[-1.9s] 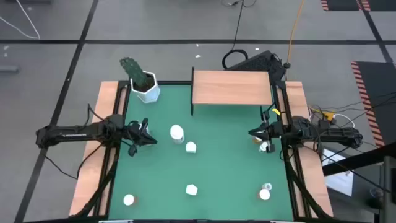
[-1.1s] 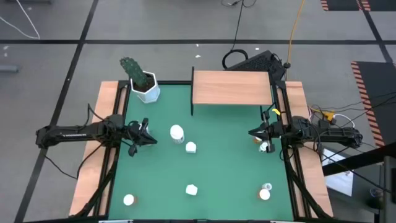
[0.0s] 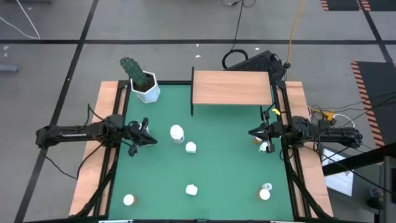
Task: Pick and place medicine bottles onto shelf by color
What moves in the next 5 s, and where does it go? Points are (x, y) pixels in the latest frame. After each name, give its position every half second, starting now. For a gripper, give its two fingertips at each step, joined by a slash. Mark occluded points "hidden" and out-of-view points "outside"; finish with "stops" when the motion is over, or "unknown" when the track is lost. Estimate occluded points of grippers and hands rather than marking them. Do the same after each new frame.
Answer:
large white bottle with purple label: (178, 134) (178, 134) (178, 134) (178, 134) (178, 134) (178, 134) (178, 134) (178, 134) (178, 133) (188, 133) (205, 138)
robot's left gripper: (158, 143)/(157, 143) (158, 140)/(158, 141) (156, 136)/(156, 137) (160, 129)/(160, 129) (175, 124)/(175, 132) (179, 127)/(178, 139) (179, 124)/(177, 137) (176, 122)/(176, 137) (179, 124)/(179, 137) (187, 123)/(186, 133) (210, 134)/(204, 144)
robot's right gripper: (247, 135)/(247, 134) (247, 128)/(247, 127) (242, 120)/(243, 116) (237, 122)/(238, 112) (238, 119)/(240, 109) (235, 122)/(237, 112) (234, 124)/(235, 114) (234, 125)/(235, 116) (234, 125)/(235, 116) (232, 129)/(232, 120) (222, 140)/(219, 125)

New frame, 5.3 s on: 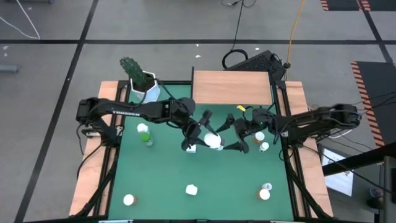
large white bottle with purple label: (214, 141) (214, 131) (215, 121) (221, 112) (222, 109) (222, 108) (223, 107) (211, 87) (203, 71) stops
robot's left gripper: (217, 136)/(210, 145) (219, 134)/(213, 144) (217, 108)/(218, 123) (220, 100)/(223, 113) (219, 100)/(222, 113) (221, 97)/(225, 112) (221, 98)/(223, 109) (202, 74)/(206, 85) (198, 58)/(200, 68) (202, 60)/(204, 69) (200, 57)/(203, 68)
robot's right gripper: (222, 147)/(215, 132) (218, 148)/(213, 137) (213, 126)/(216, 116) (218, 115)/(225, 106) (218, 114)/(225, 106) (218, 113)/(225, 105) (218, 113)/(226, 104) (230, 111)/(241, 99) (231, 110)/(240, 97) (229, 110)/(238, 97) (229, 111)/(237, 98)

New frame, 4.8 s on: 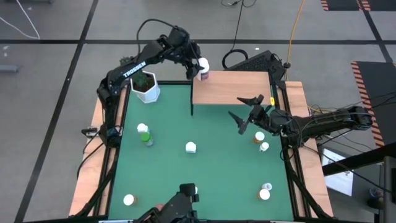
green-capped bottle: (147, 139) (147, 139) (147, 139) (147, 139) (147, 139) hidden hidden hidden (148, 139) (163, 133) (197, 124)
robot's left gripper: (202, 59)/(203, 68) (198, 53)/(202, 67) (199, 102)/(196, 116) (194, 133)/(192, 145) (193, 137)/(190, 151) (167, 132)/(166, 144) (149, 131)/(150, 143) (145, 131)/(145, 143) (147, 133)/(147, 143) (165, 125)/(167, 133) (193, 118)/(197, 125)
robot's right gripper: (229, 111)/(237, 98) (229, 111)/(237, 98) (230, 113)/(238, 100) (230, 117)/(237, 104) (229, 118)/(236, 105) (229, 117)/(236, 104) (228, 115)/(234, 101) (227, 116)/(233, 102) (228, 115)/(233, 101) (222, 126)/(225, 112) (210, 135)/(212, 119)

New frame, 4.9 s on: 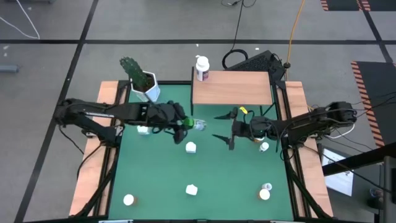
green-capped bottle: (194, 124) (206, 124) (209, 127) (211, 130) (223, 136) (222, 135) (222, 135) (209, 102) (202, 84) stops
robot's left gripper: (190, 118)/(193, 126) (202, 119)/(205, 126) (204, 119)/(207, 127) (206, 120)/(205, 135) (217, 124)/(214, 139) (225, 130)/(220, 144) (224, 128)/(222, 138) (207, 96)/(208, 105) (197, 73)/(200, 80) (199, 76)/(202, 83) (199, 75)/(203, 83)
robot's right gripper: (212, 134)/(214, 118) (206, 134)/(209, 119) (207, 130)/(209, 121) (213, 138)/(211, 129) (224, 143)/(219, 134) (223, 143)/(219, 135) (224, 143)/(219, 134) (222, 123)/(224, 110) (225, 121)/(228, 108) stops

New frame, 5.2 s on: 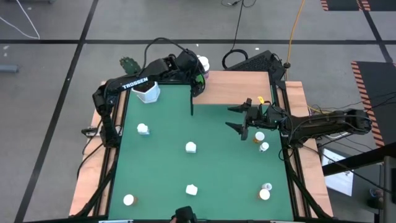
small white bottle with blue label: (191, 147) (191, 147) (191, 147) (191, 147) (191, 147) (191, 146) (193, 144) (196, 136) (200, 114) (200, 96) (200, 96)
robot's left gripper: (199, 73)/(204, 84) (195, 75)/(199, 89) (192, 120)/(192, 131) (194, 136)/(192, 148) (193, 135)/(191, 150) (193, 140)/(191, 151) (194, 138)/(193, 145) (199, 130)/(198, 138) (202, 106)/(202, 114) (200, 89)/(201, 97) (201, 88)/(202, 97)
robot's right gripper: (225, 122)/(228, 109) (237, 133)/(238, 121) (228, 145)/(228, 131) (223, 142)/(224, 129) stops

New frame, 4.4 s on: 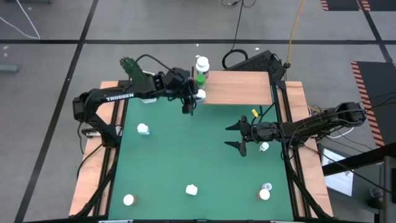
robot's left gripper: (201, 90)/(202, 98) (201, 88)/(202, 97) (200, 88)/(201, 100) (199, 86)/(200, 99) (197, 83)/(200, 95) (198, 84)/(201, 97) (195, 82)/(198, 95) (176, 89)/(182, 102) (161, 109)/(168, 120) (147, 113)/(155, 122) (146, 119)/(152, 129)
robot's right gripper: (224, 142)/(225, 129) (224, 142)/(225, 129) (224, 142)/(225, 130) (224, 142)/(225, 130) (225, 142)/(226, 130) (224, 142)/(226, 130) (224, 146)/(224, 133) (225, 150)/(223, 136) (223, 139)/(222, 125) stops

